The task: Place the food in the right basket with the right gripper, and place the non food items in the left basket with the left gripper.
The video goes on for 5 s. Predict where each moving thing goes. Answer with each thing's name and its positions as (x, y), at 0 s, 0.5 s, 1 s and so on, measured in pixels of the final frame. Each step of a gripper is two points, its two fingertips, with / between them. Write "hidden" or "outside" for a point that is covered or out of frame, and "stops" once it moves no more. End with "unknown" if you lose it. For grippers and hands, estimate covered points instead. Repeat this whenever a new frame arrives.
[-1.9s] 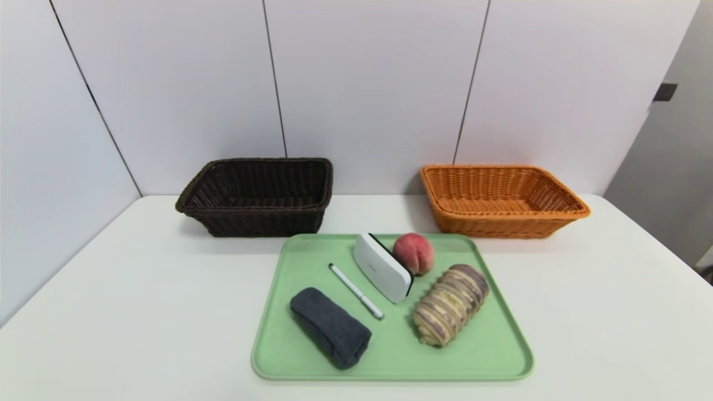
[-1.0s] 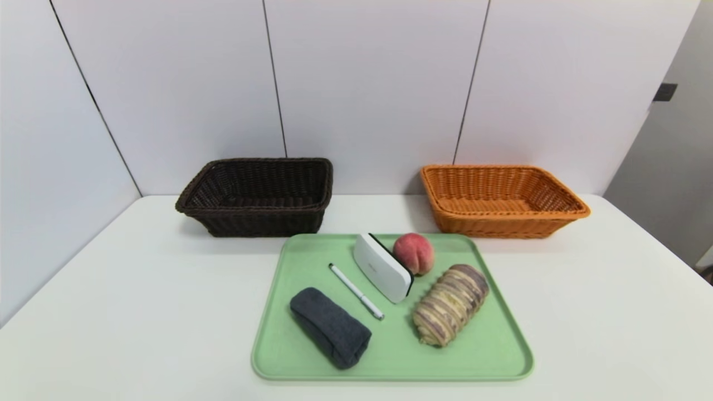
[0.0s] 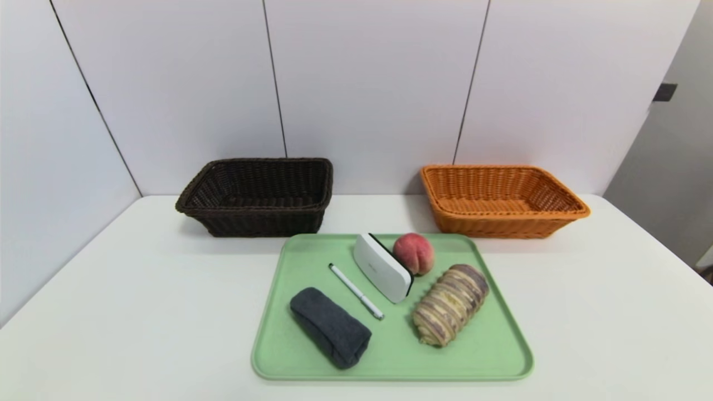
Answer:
robot's left gripper: outside outside/(23, 322) (67, 257)/(142, 266) (144, 245)/(213, 256) (187, 256)/(253, 270) (250, 238)/(294, 280) (311, 236)/(322, 302) (329, 256)/(319, 327) (330, 282)/(317, 351) (333, 291)/(321, 357) (333, 302)/(324, 355)
robot's right gripper: outside outside (613, 243)/(669, 222) (559, 228)/(608, 205) (554, 232)/(603, 211) (555, 241)/(604, 219) (561, 242)/(610, 220) (565, 249)/(614, 226) (565, 254)/(614, 233) stops

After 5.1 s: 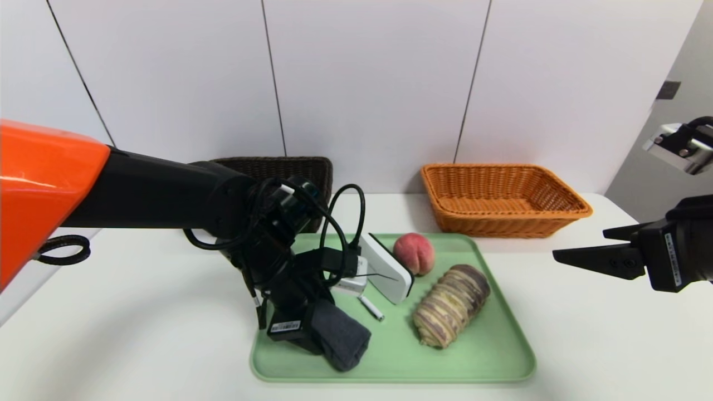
rolled dark gray towel: (331, 326) (329, 304) (320, 237) (275, 162) (247, 153) (235, 173) (238, 184) (244, 192) stops
robot's left gripper: (332, 309)/(325, 350) (330, 310)/(329, 319) (325, 238)/(329, 245) (276, 162)/(280, 167) (245, 157)/(250, 161) (237, 176)/(241, 179) (236, 180)/(247, 191) (228, 162)/(250, 181) (228, 128)/(262, 148) (283, 146)/(322, 172) (336, 200)/(364, 253)

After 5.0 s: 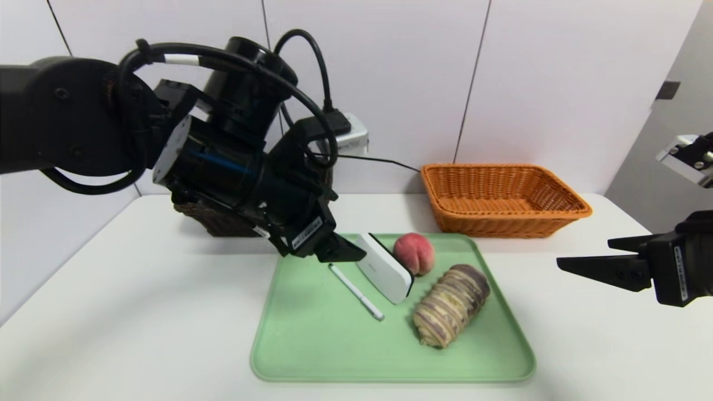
white pen: (356, 291) (356, 291) (356, 291) (356, 291) (356, 291) (356, 291) (356, 291) (354, 293) (340, 295) (325, 293) (328, 221)
robot's left gripper: (336, 200)/(364, 253) (355, 240)/(369, 300) (355, 268)/(360, 328) (358, 271)/(364, 328) (355, 273)/(366, 326) (355, 273)/(367, 323) (351, 275)/(362, 324) (351, 288)/(357, 313) (329, 326)/(329, 329) (339, 285)/(339, 288) (334, 208)/(335, 210)

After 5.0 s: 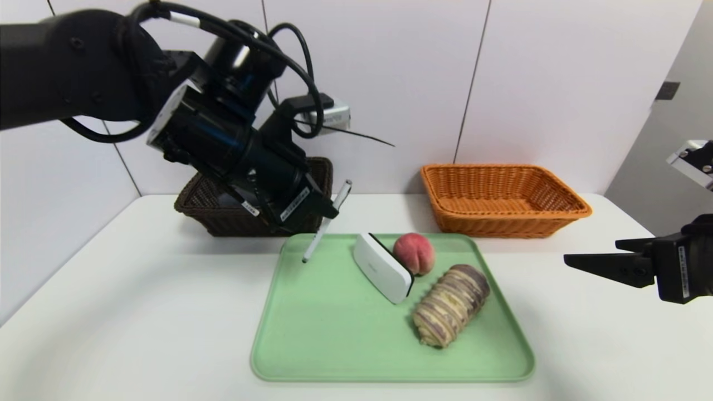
white pen: (328, 221) (283, 161) (268, 154) (270, 170) (275, 187) (278, 196) hidden hidden hidden hidden hidden
robot's left gripper: (334, 208)/(335, 210) (282, 144)/(284, 146) (265, 136)/(267, 138) (277, 166)/(278, 168) (282, 182)/(283, 183) (278, 177)/(288, 190) (264, 151)/(289, 175) (256, 122)/(294, 151) (289, 146)/(340, 172) (328, 165)/(380, 198) (363, 184)/(390, 240)
robot's right gripper: (576, 263)/(627, 248) (577, 263)/(629, 248) (580, 265)/(631, 250) (583, 265)/(635, 250) (583, 266)/(635, 252) (585, 266)/(637, 252) (586, 267)/(638, 253) stops

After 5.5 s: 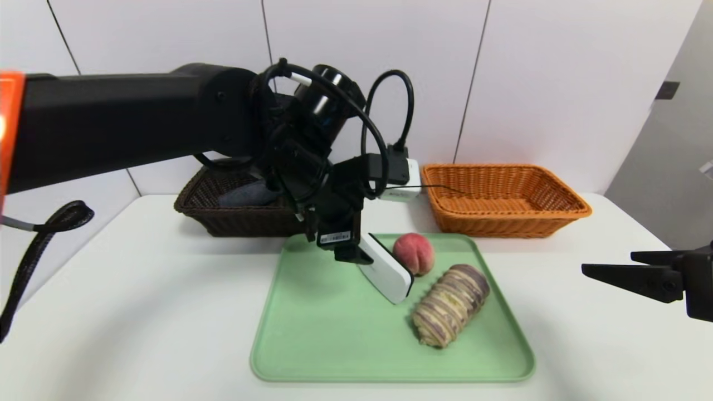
robot's left gripper: (371, 199)/(372, 258) (382, 230)/(375, 285) (382, 240)/(376, 294) (384, 239)/(379, 292) (387, 242)/(381, 294) (385, 242)/(383, 294) (385, 245)/(384, 297) (386, 247)/(387, 299) (385, 249)/(386, 302) (385, 262)/(385, 284) (379, 269)/(378, 284)
robot's right gripper: (594, 274)/(643, 261) (589, 285)/(635, 272) (582, 285)/(628, 273) (581, 288)/(627, 276) (578, 284)/(624, 274) (574, 286)/(619, 275) stops

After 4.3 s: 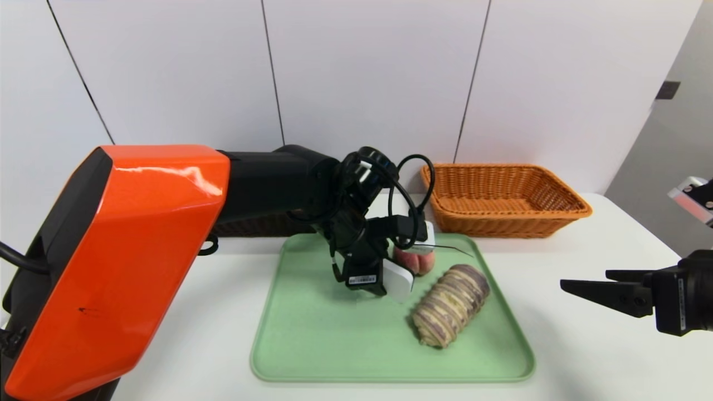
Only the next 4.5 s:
white case with black trim: (381, 271) (373, 270) (370, 258) (337, 216) (282, 168) (267, 161) (279, 174) (287, 182) (282, 199) (281, 203)
robot's left gripper: (386, 256)/(386, 291) (382, 267)/(382, 283) (378, 265)/(378, 281) (355, 210)/(362, 222) (279, 154)/(288, 161) (278, 151)/(286, 158) (292, 169)/(300, 176) (295, 178)/(303, 186) (289, 172)/(308, 189) (269, 141)/(299, 163)
robot's right gripper: (572, 289)/(617, 279) (572, 289)/(617, 278) (572, 289)/(617, 278) (574, 283)/(620, 273) (575, 280)/(620, 271) (575, 289)/(621, 278) (575, 290)/(621, 280) (575, 292)/(621, 282) (577, 294)/(622, 283) (578, 271)/(622, 261)

